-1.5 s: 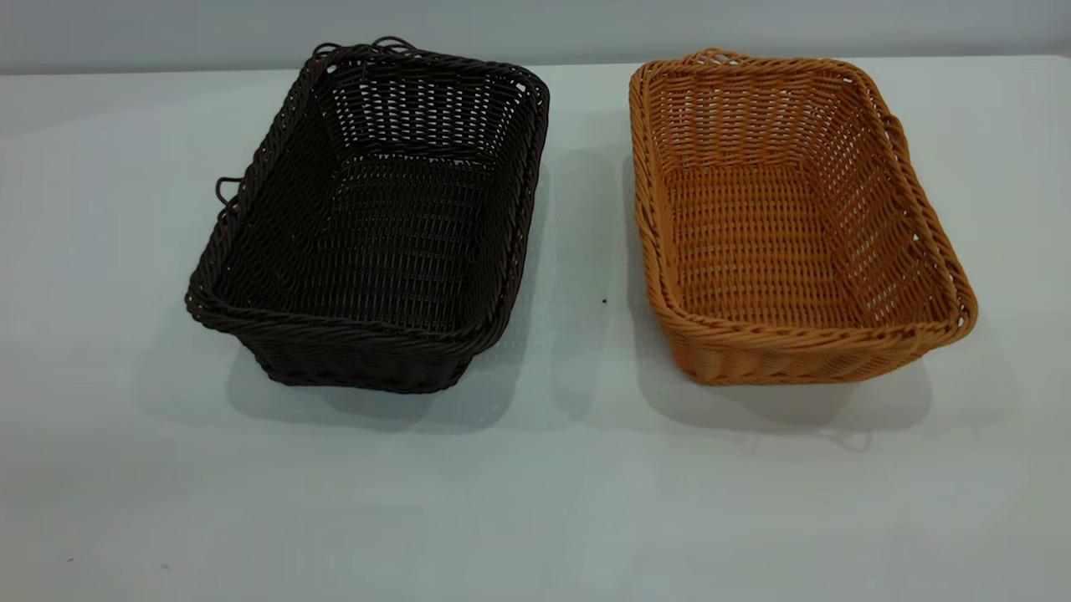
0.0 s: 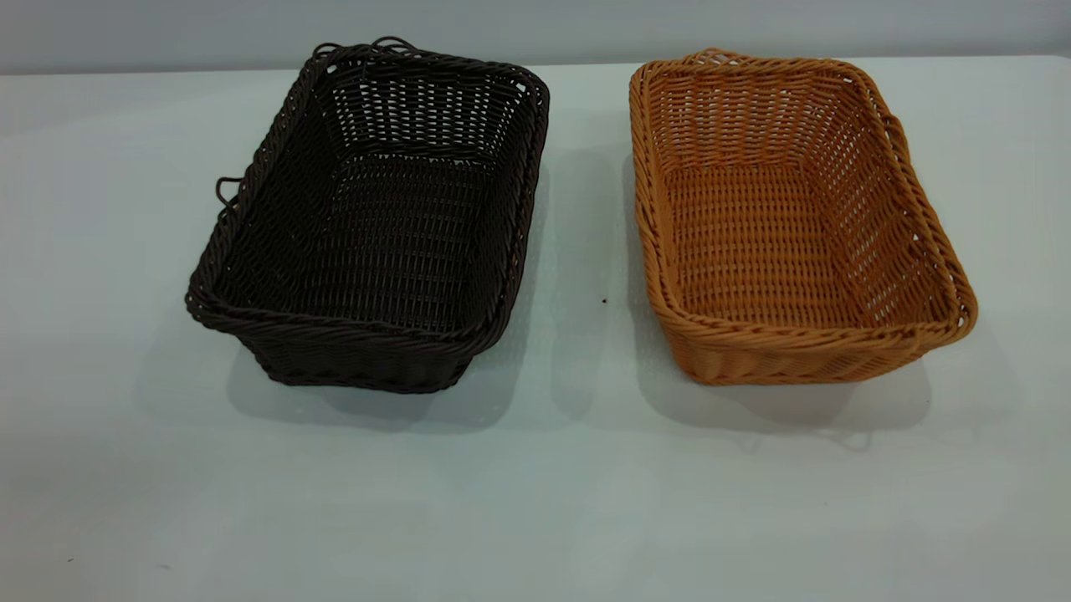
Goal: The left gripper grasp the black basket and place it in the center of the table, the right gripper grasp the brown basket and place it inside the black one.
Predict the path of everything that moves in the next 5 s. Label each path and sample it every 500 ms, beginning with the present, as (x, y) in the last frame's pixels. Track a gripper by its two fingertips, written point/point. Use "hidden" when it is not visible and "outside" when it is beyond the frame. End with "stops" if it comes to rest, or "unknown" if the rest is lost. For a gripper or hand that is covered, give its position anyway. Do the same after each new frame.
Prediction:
black wicker basket: (375, 217) (375, 217) (375, 217) (375, 217) (375, 217) (375, 217) (375, 217) (391, 224) (413, 234) (434, 243) (454, 270)
brown wicker basket: (792, 219) (792, 219) (792, 219) (792, 219) (792, 219) (792, 219) (792, 219) (808, 164) (829, 92) (851, 20) (868, 0)
robot's left gripper: outside outside outside outside outside/(31, 24) (69, 101)/(127, 102) (226, 167)/(273, 172) (271, 233)/(298, 237) (273, 227)/(281, 228) (333, 193)/(339, 198) (451, 200)/(450, 209)
robot's right gripper: outside outside outside (836, 262)/(917, 351) (747, 295)/(781, 384) (738, 319)/(767, 393) (737, 301)/(764, 373) (751, 316)/(771, 363) (817, 286)/(820, 295) (944, 89)/(946, 100) (964, 1)/(966, 13)

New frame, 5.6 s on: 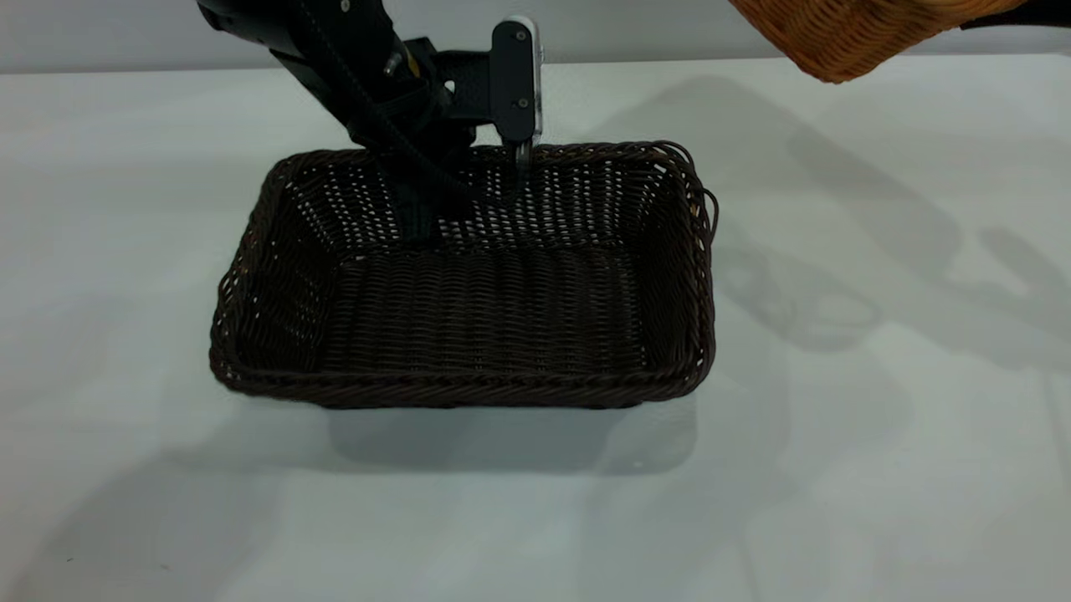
brown wicker basket: (874, 0) (868, 0) (683, 91) (462, 202) (460, 226) stops
robot's left gripper: (466, 173)/(467, 211) outside outside outside outside outside outside outside outside outside outside
robot's right gripper: outside/(966, 9) outside (735, 160)/(742, 168) (678, 214)/(687, 218) (653, 226)/(706, 248) (747, 105)/(816, 126) outside outside outside outside outside

